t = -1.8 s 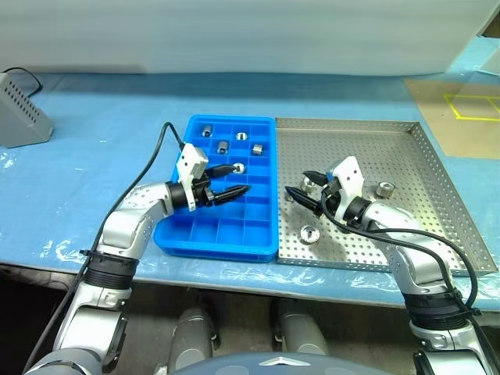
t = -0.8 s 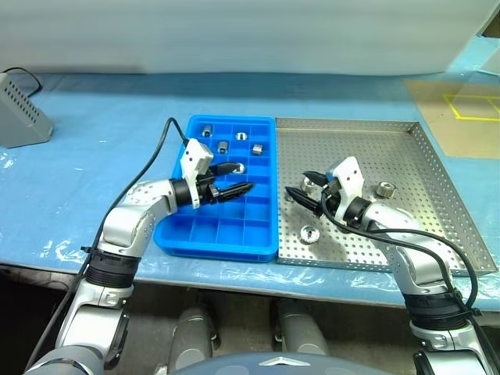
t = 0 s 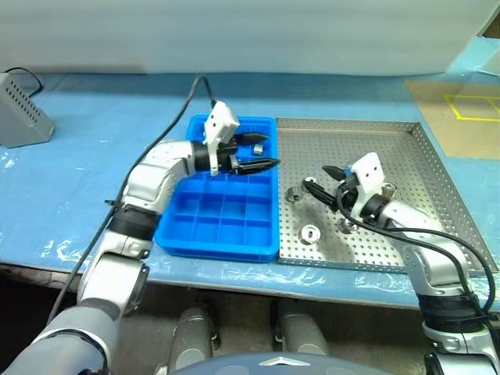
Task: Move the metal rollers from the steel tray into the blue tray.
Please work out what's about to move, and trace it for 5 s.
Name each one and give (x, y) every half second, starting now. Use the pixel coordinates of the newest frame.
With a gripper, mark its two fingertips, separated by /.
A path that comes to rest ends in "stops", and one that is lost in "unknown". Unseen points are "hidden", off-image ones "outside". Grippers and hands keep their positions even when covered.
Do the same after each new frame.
metal roller: (294, 194) (280, 192) (266, 192) (257, 197) (252, 199) (248, 198) (257, 162) (225, 152) (182, 190) (193, 192) (200, 195)
metal roller: (310, 234) (298, 230) (289, 228) (282, 226) (277, 225) (274, 225) (277, 225) (300, 232) (326, 241) (322, 239) (321, 239)
metal roller: (310, 184) (295, 180) (283, 178) (274, 177) (268, 177) (265, 177) (267, 177) hidden hidden hidden hidden
metal roller: (348, 224) (336, 218) (326, 212) (318, 208) (313, 207) (309, 206) (312, 207) (338, 220) (368, 236) (363, 234) (363, 233)
metal roller: hidden (324, 184) (318, 181) (308, 178) (302, 177) (299, 177) (302, 177) hidden hidden hidden hidden
metal roller: (387, 190) (368, 181) (354, 174) (344, 170) (337, 168) (332, 167) (336, 168) hidden (411, 204) (407, 201) (404, 200)
left gripper: (269, 137)/(280, 161) (290, 153)/(292, 178) (279, 171)/(278, 192) (262, 186)/(260, 203) (256, 192)/(253, 206) (251, 191)/(248, 204) (260, 155)/(259, 172) (231, 145)/(232, 163) (188, 184)/(191, 198) (199, 185)/(203, 199) (214, 167)/(220, 184)
right gripper: (322, 166)/(302, 180) (341, 181)/(319, 193) (347, 193)/(324, 205) (344, 199)/(320, 211) (343, 200)/(319, 212) (341, 197)/(316, 208) (330, 176)/(305, 190) (285, 158)/(270, 181) (244, 167)/(238, 195) (245, 171)/(239, 197) (254, 169)/(247, 194)

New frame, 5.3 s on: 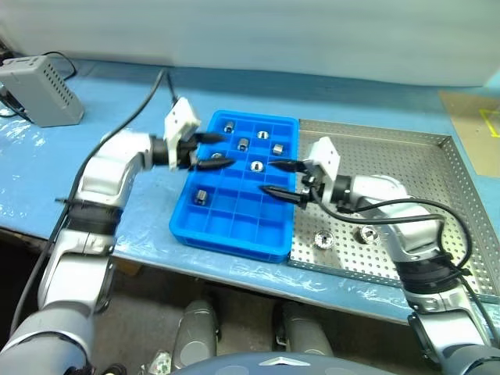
metal roller: (201, 198) (186, 203) hidden (138, 228) (134, 231) (135, 231) (146, 226) (170, 214) (195, 202) (209, 196) (204, 197)
metal roller: (323, 240) (307, 234) (287, 227) (271, 224) (268, 223) (269, 223) (261, 215) (237, 197) (213, 179) (218, 166) (229, 177)
metal roller: hidden (312, 185) hidden (261, 176) (257, 175) (257, 176) (258, 176) hidden hidden hidden hidden
metal roller: (368, 234) (348, 223) (324, 211) (304, 204) (300, 203) (301, 203) (312, 208) (336, 219) (361, 230) (371, 237) (368, 235)
metal roller: hidden (345, 190) (316, 181) (294, 175) (290, 175) (290, 175) (291, 175) hidden hidden hidden hidden
metal roller: hidden hidden (352, 173) (326, 165) (322, 164) (322, 164) (323, 164) hidden hidden (418, 206) (414, 204)
left gripper: (227, 138)/(235, 161) (296, 168)/(290, 196) (296, 215)/(279, 237) (291, 218)/(277, 240) (277, 219)/(271, 240) (279, 219)/(270, 240) (270, 211)/(266, 230) (246, 191)/(246, 209) (222, 171)/(227, 189) (225, 159)/(233, 173) (235, 166)/(243, 182)
right gripper: (268, 162)/(259, 187) (343, 169)/(323, 188) (364, 207)/(340, 224) (375, 209)/(349, 224) (372, 203)/(346, 217) (369, 199)/(343, 214) (349, 193)/(326, 210) (303, 177)/(288, 199) (256, 162)/(251, 187) (246, 162)/(240, 189) (253, 165)/(247, 190)

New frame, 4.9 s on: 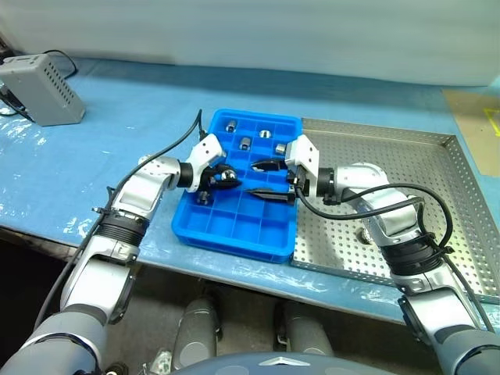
metal roller: (203, 197) (205, 195) hidden hidden (155, 216) (154, 217) (154, 217) hidden (180, 205) (206, 196) (207, 196)
metal roller: (228, 176) (231, 180) hidden hidden hidden hidden hidden hidden (205, 184) (233, 180) (234, 180)
metal roller: hidden hidden (308, 184) (296, 181) (280, 178) (277, 178) (275, 172) (273, 158) (233, 160) (213, 201) (221, 209)
metal roller: (368, 235) (370, 234) (356, 227) (339, 218) (323, 211) (321, 208) (321, 207) (318, 206) (340, 216) (368, 234) (370, 237)
metal roller: hidden hidden (346, 191) (333, 186) (315, 180) (312, 178) (311, 177) (308, 176) hidden hidden hidden
metal roller: (414, 204) (415, 204) hidden hidden (352, 173) (347, 170) (345, 168) (342, 167) hidden (423, 209) (418, 206)
left gripper: (234, 169)/(241, 183) (239, 155)/(250, 177) (286, 151)/(296, 174) (302, 156)/(311, 177) (289, 164)/(299, 179) (282, 171)/(285, 186) (279, 167)/(279, 181) (276, 151)/(279, 166) (238, 153)/(242, 169) (219, 195)/(222, 212) (226, 203)/(228, 220)
right gripper: (250, 165)/(245, 191) (263, 163)/(255, 189) (319, 167)/(302, 188) (349, 173)/(327, 190) (355, 178)/(331, 194) (350, 175)/(326, 191) (347, 172)/(324, 189) (338, 163)/(318, 182) (284, 157)/(273, 182) (248, 171)/(245, 198) (247, 174)/(245, 201)

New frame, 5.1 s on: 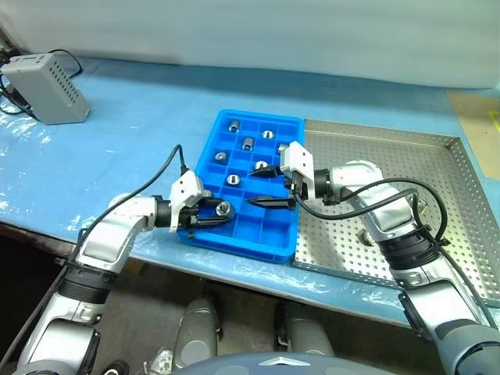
metal roller: (206, 196) hidden (198, 199) (187, 202) (183, 204) (179, 205) (181, 204) (198, 198) (200, 197) (198, 198) (194, 200)
metal roller: (233, 180) (227, 180) (228, 180) hidden hidden hidden (208, 184) (226, 180) (228, 180) (227, 180) (222, 181)
metal roller: (223, 209) (222, 225) (220, 224) (209, 226) (206, 227) (204, 228) (205, 228) (221, 223) (222, 222) (221, 223) (217, 223)
metal roller: (370, 237) (366, 233) (365, 231) (352, 223) (345, 217) (339, 210) (286, 181) (269, 176) (274, 178) (275, 185) (270, 185)
metal roller: (417, 205) (409, 202) hidden (386, 188) (382, 186) (378, 184) (383, 187) (406, 199) (409, 201) hidden hidden
left gripper: (228, 202)/(230, 220) (232, 188)/(240, 219) (261, 158)/(267, 189) (284, 179)/(283, 211) (272, 176)/(272, 208) (260, 174)/(262, 204) (219, 147)/(227, 177) (215, 162)/(223, 192) (222, 165)/(229, 195) (229, 166)/(237, 197) (235, 167)/(241, 197)
right gripper: (248, 173)/(246, 201) (265, 168)/(261, 195) (312, 167)/(301, 188) (355, 198)/(339, 216) (348, 199)/(334, 215) (340, 200)/(329, 214) (287, 174)/(277, 190) (269, 169)/(262, 186) (280, 168)/(271, 185) (294, 166)/(283, 184) (336, 172)/(320, 187)

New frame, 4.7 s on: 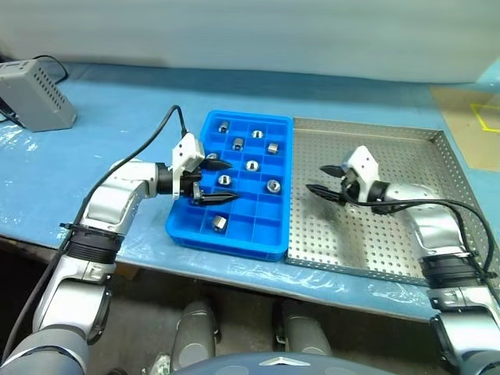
metal roller: hidden (355, 194) (355, 193) (335, 186) (302, 196) (268, 220) (268, 227) (266, 231) (263, 230) stops
metal roller: hidden hidden hidden hidden hidden (403, 198) (404, 198) (403, 198) (397, 195) stops
left gripper: (232, 166)/(238, 196) (237, 167)/(243, 197) (238, 167)/(244, 197) (234, 164)/(242, 194) (232, 170)/(241, 200) (231, 183)/(240, 213) (235, 188)/(242, 220) (241, 183)/(248, 215) (248, 176)/(256, 206) (246, 180)/(254, 209) (242, 183)/(250, 212)
right gripper: (320, 168)/(305, 185) (346, 175)/(329, 188) (354, 182)/(339, 193) (330, 178)/(318, 189) (293, 189)/(285, 203) (255, 214)/(253, 230) (267, 200)/(262, 219) (319, 169)/(305, 186) (385, 162)/(363, 172) (401, 178)/(378, 185) (395, 186)/(378, 194)

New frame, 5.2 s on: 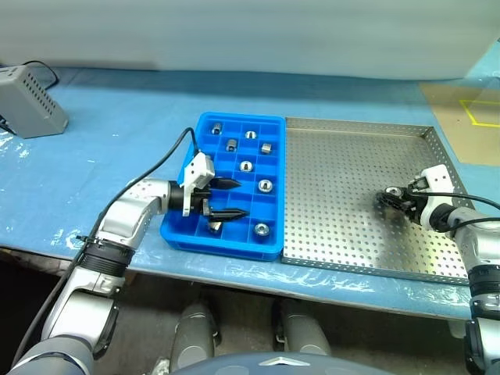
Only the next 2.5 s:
metal roller: (393, 194) (348, 196) (296, 199) (244, 202) (243, 207) (242, 207)
left gripper: (241, 184)/(249, 213) (235, 184)/(244, 213) (227, 184)/(237, 212) (220, 184)/(230, 211) (225, 170)/(240, 192) (230, 154)/(250, 171)
right gripper: (391, 187)/(377, 196) (346, 186)/(337, 199) (293, 185)/(286, 203) (241, 184)/(236, 207) (275, 167)/(264, 183) (316, 150)/(295, 159)

